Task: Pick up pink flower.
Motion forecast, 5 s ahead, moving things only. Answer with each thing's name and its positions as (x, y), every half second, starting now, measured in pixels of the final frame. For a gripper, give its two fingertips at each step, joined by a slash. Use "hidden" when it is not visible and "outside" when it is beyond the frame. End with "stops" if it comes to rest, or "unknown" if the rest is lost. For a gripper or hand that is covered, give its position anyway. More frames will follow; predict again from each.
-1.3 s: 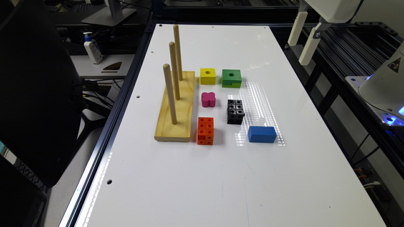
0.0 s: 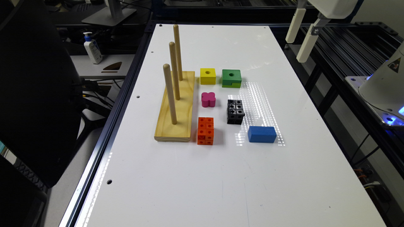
white robot gripper: (300, 61)/(290, 42) (293, 60)/(282, 41) (279, 61)/(270, 42) (267, 61)/(260, 42) (254, 62)/(248, 43) (241, 63)/(236, 44) (232, 65)/(228, 45) (224, 66)/(220, 47) (221, 77)/(217, 57) (218, 88)/(215, 67) (214, 94)/(213, 73)

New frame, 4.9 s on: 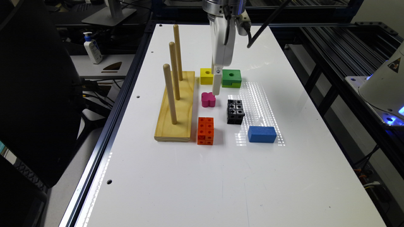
pink flower block: (208, 100) (208, 100) (208, 100) (208, 100) (208, 100) (209, 100) (209, 101) (209, 101) (208, 97) (209, 86) (211, 70)
white robot gripper: (215, 94)/(214, 73) (211, 94)/(210, 73) (211, 96)/(209, 76) (208, 108)/(208, 87) (209, 112)/(209, 90) (208, 112)/(208, 94) (207, 111)/(207, 97) (207, 111)/(207, 99) (206, 107)/(207, 95) (207, 97)/(207, 85) (209, 80)/(209, 69)

